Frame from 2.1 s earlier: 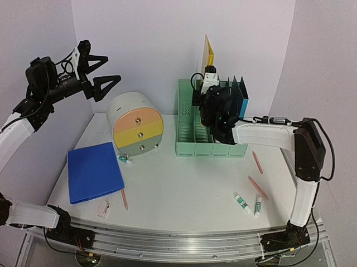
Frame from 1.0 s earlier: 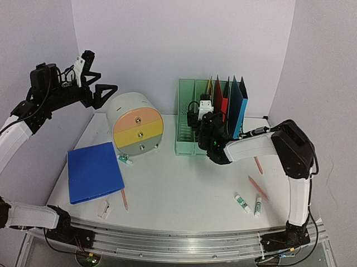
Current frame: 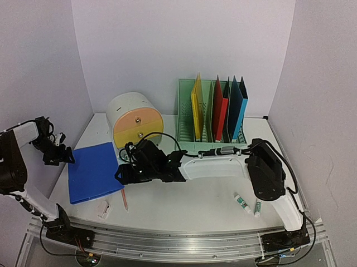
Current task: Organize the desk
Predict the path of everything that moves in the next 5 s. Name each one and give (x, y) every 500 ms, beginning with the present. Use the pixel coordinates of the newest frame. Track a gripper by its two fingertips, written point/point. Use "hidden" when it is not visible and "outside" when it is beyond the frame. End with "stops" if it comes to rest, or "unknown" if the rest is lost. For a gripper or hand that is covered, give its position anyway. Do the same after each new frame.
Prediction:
dark blue folder: (94, 172) (93, 173) (92, 173) (91, 173) (90, 173) (89, 172) (85, 165) (80, 150) (85, 145) (97, 121) (135, 121)
robot's left gripper: (59, 164)/(74, 162) (61, 172)/(75, 172) (66, 172)/(79, 173) (70, 171)/(81, 171) (76, 165)/(84, 167) (77, 166)/(85, 167) (69, 128)/(78, 134) (66, 98)/(72, 114) (63, 75)/(64, 106) (59, 60)/(65, 88) (76, 73)/(78, 98)
robot's right gripper: (117, 175)/(130, 174) (113, 172)/(126, 174) (112, 171)/(123, 174) (107, 170)/(114, 174) (107, 171)/(111, 174) (108, 172)/(108, 173) (106, 170)/(106, 170) (95, 150)/(95, 150) (99, 148)/(100, 148) (114, 121)/(114, 121) (167, 116)/(168, 116)

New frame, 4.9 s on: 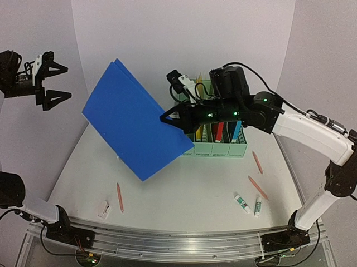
dark blue folder: (134, 120) (139, 123) (143, 114) (145, 88) (144, 44) (146, 28) (149, 29) (152, 34) (178, 30) (186, 44) (186, 63)
robot's left gripper: (68, 68)/(71, 94) (102, 80)/(99, 102) (118, 95)/(116, 102) (119, 86)/(119, 86) (113, 32)/(113, 32) (112, 18)/(112, 18) (112, 22)/(112, 22) (114, 50)/(117, 40) (78, 60)/(99, 65) (71, 65)/(94, 72) (72, 70)/(94, 76)
robot's right gripper: (161, 118)/(161, 118) (171, 117)/(171, 117) (171, 114)/(171, 114) (183, 83)/(203, 72) (216, 47)/(234, 60) (155, 64)/(163, 79) (160, 40)/(160, 47) (161, 45)/(161, 46) (168, 43)/(172, 43) (179, 64)/(182, 64) (180, 83)/(183, 83)

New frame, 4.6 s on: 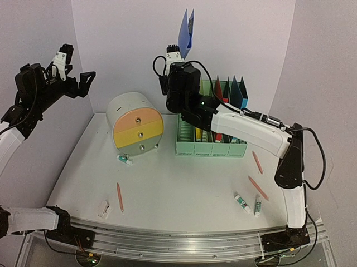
dark blue folder: (185, 51) (186, 67) (187, 83) (189, 93) (191, 104) (187, 108) (186, 108) (187, 108) (190, 108) stops
robot's left gripper: (72, 67)/(94, 74) (72, 70)/(94, 77) (72, 72)/(95, 78) (72, 72)/(95, 79) (72, 72)/(95, 79) (73, 72)/(95, 79) (76, 73)/(97, 80) (91, 95)/(108, 104) (94, 105)/(110, 112) stops
robot's right gripper: (178, 70)/(181, 70) (181, 84)/(183, 83) (183, 101)/(186, 101) (182, 106)/(185, 106) (186, 120)/(188, 120) (181, 119)/(191, 117) (161, 110)/(181, 105) (143, 97)/(153, 97) (131, 121)/(139, 126) (136, 116)/(143, 123) (136, 118)/(140, 124)

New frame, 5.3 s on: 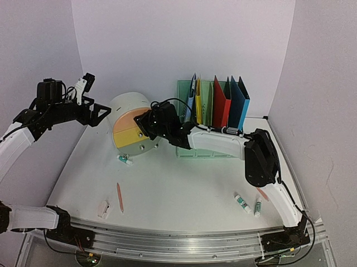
orange drawer: (137, 119) (138, 122) (139, 124) stops
small pink stapler: (104, 209) (104, 209) (104, 209) (104, 209) (104, 209) (104, 209) (104, 209) (104, 209) (103, 209) (105, 204) (131, 139)
robot's left gripper: (94, 102)/(110, 110) (94, 102)/(110, 110) (94, 101)/(110, 111) (94, 101)/(110, 111) (97, 111)/(109, 122) (107, 177)/(104, 196) (110, 203)/(90, 216) (111, 207)/(94, 216) (109, 209)/(101, 213) (106, 207)/(102, 210) (136, 123)/(135, 129)
robot's right gripper: (137, 119)/(139, 123) (139, 121)/(141, 125) (140, 127)/(143, 131) (141, 130)/(145, 135) (143, 131)/(151, 140) (148, 128)/(159, 137) (156, 135)/(168, 142) (166, 138)/(179, 145) (168, 137)/(181, 145) stops

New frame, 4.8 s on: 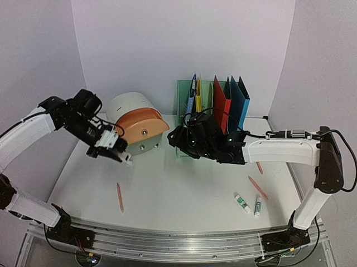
orange drawer: (140, 127) (140, 127) (140, 127) (140, 127) (142, 127) (142, 127) (142, 127) (141, 126) (139, 121) (137, 118) (137, 118)
small pink stapler: (123, 156) (143, 114) (142, 114) (140, 120) hidden hidden hidden hidden hidden hidden hidden
robot's left gripper: (124, 155)/(121, 160) (142, 111)/(144, 114) (142, 115)/(145, 118) (140, 121)/(144, 125) (140, 113)/(146, 120) (147, 110)/(149, 120) (147, 133)/(146, 145) (147, 130)/(146, 141) (138, 123)/(137, 133) (134, 120)/(135, 131) (134, 122)/(134, 133)
robot's right gripper: (169, 136)/(182, 144) (170, 135)/(183, 144) (170, 135)/(183, 143) (170, 135)/(183, 143) (169, 134)/(182, 142) (169, 134)/(182, 142) (169, 134)/(182, 142) (169, 134)/(182, 142) (169, 133)/(182, 142) (169, 133)/(182, 142) (157, 130)/(170, 139)

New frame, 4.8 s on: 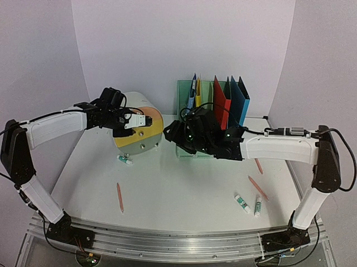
yellow drawer: (139, 132) (139, 132) (139, 132) (139, 132) (139, 132) (141, 133) (144, 136) (145, 138) stops
robot's left gripper: (134, 122)/(134, 132) (132, 122)/(132, 134) (118, 109)/(126, 124) (112, 111)/(123, 127) (112, 111)/(123, 128) (113, 115)/(122, 132) (113, 129)/(120, 146) (116, 131)/(121, 149) (119, 151)/(114, 173) (125, 186)/(114, 198) (124, 197)/(114, 204)
robot's right gripper: (165, 131)/(178, 139) (148, 135)/(156, 144) (137, 137)/(141, 149) (138, 133)/(139, 144) (142, 129)/(143, 137) (143, 132)/(143, 136) (149, 137)/(150, 141) (151, 142)/(151, 147) (151, 146)/(153, 158) (160, 133)/(166, 145) (174, 131)/(184, 141)

